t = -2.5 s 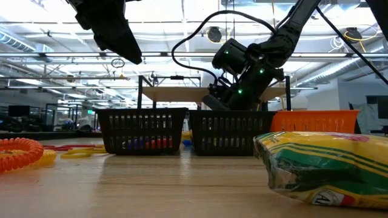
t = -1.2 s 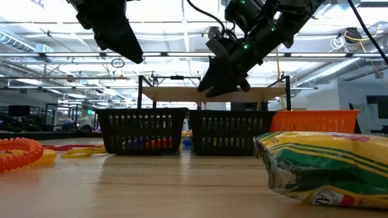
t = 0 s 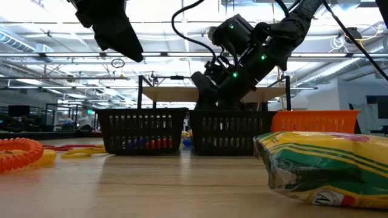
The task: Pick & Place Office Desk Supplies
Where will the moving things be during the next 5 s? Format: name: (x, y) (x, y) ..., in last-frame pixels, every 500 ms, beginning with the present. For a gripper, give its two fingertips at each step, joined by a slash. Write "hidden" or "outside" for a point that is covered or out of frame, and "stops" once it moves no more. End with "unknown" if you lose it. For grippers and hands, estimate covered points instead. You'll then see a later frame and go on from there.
black slotted basket: (142, 131) (142, 131) (142, 131) (142, 131) (142, 131) (141, 131) (137, 131) (134, 131) stops
robot's right gripper: (194, 118)/(205, 122) (189, 115)/(201, 121) (188, 113)/(199, 119) (184, 110)/(195, 117) (182, 107)/(192, 115) (189, 90)/(197, 98) (168, 123)/(178, 131) (172, 104)/(183, 111) (185, 116)/(198, 120) (186, 124)/(198, 128) (188, 134)/(200, 137)

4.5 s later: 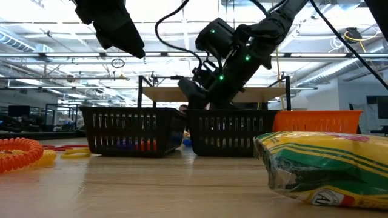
robot's left gripper: (144, 55)/(143, 48) (144, 55)/(143, 47) (143, 55)/(142, 47) (143, 55)/(142, 47) (143, 55)/(142, 47) (141, 60)/(139, 54) (121, 103)/(125, 101) (121, 110)/(132, 105) (123, 134)/(134, 133) (124, 138)/(135, 137) (125, 143)/(127, 143)
robot's right gripper: (186, 124)/(198, 128) (188, 134)/(200, 137) (187, 133)/(198, 136) (179, 127)/(191, 132) (181, 128)/(193, 132) (171, 121)/(178, 126) (184, 58)/(186, 65) (232, 39)/(232, 46) (251, 28)/(250, 36) stops

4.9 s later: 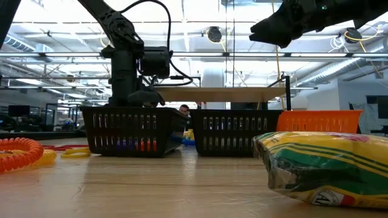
small yellow packet: hidden (144, 108) (165, 41) (184, 0) (201, 1) (216, 3) (219, 3) (218, 2) (218, 2) (220, 1) (228, 18)
robot's left gripper: (124, 146)/(126, 146) (132, 117)/(133, 116) (142, 43)/(142, 39) outside outside (201, 7)/(201, 2) (208, 4)/outside (204, 5)/outside (203, 9)/outside (193, 23)/outside (155, 43)/(154, 17)
robot's right gripper: (251, 29)/(250, 37) (251, 29)/(250, 36) (256, 11)/(246, 19) (245, 2)/(234, 6) outside/(232, 4) outside/(232, 0) outside/(232, 1) (222, 1)/(218, 3) outside outside (235, 16)/(234, 17)

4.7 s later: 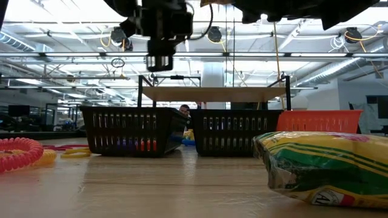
small yellow packet: (221, 1) (233, 29) (246, 58) (245, 80) (246, 84) hidden hidden hidden hidden hidden hidden
robot's left gripper: (177, 39)/(176, 11) (146, 38)/(145, 16) (150, 22)/(153, 10) (158, 14)/(162, 1) (162, 9)/outside (163, 6)/outside (140, 34)/(143, 22) (68, 66)/(78, 60) (34, 103)/(53, 100) (8, 130)/(33, 126) (2, 130)/(28, 124)
robot's right gripper: outside (237, 31)/(236, 32) (250, 56)/(249, 58) (252, 77)/(250, 79) (253, 78)/(250, 84) (244, 44)/(234, 59) (260, 43)/(258, 48) (261, 26)/(260, 32) (262, 26)/(261, 33) (261, 19)/(261, 26) (261, 17)/(260, 24)

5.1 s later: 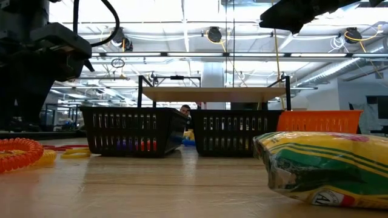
red rubber bands: (47, 147) (47, 147) (47, 147) (47, 147) (61, 127) (97, 78) (132, 31) (162, 1) (180, 7) (194, 11) (203, 11)
robot's left gripper: outside/(27, 124) (33, 136)/(52, 130) (17, 154)/(34, 152) (11, 160)/(21, 160) (20, 156)/(20, 156) (77, 87)/(77, 87) outside outside outside outside outside
robot's right gripper: (261, 17)/(260, 24) (260, 18)/(260, 24) (260, 17)/(260, 24) (260, 17)/(260, 24) (260, 15)/(259, 22) (259, 12)/(259, 20) (250, 11)/(249, 19) (233, 12)/(232, 21) outside/(227, 6) outside/(227, 0) (221, 1)/(218, 12)

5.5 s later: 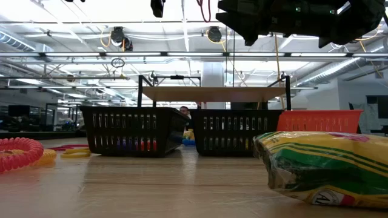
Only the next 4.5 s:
red rubber bands: (204, 6) (202, 8) (202, 12) (203, 18) (205, 24) (206, 29) (225, 38) (272, 64) (285, 88) (287, 101)
robot's left gripper: outside outside outside outside outside outside outside (197, 1)/outside (197, 6)/outside (198, 4)/outside
robot's right gripper: (220, 5)/(217, 15) (219, 1)/(216, 12) (199, 16)/(197, 26) (198, 20)/(198, 22) (199, 20)/(199, 20) (199, 20)/(199, 20) (214, 22)/(214, 22) (263, 54)/(263, 54) (289, 96)/(289, 96) (288, 94)/(288, 99)

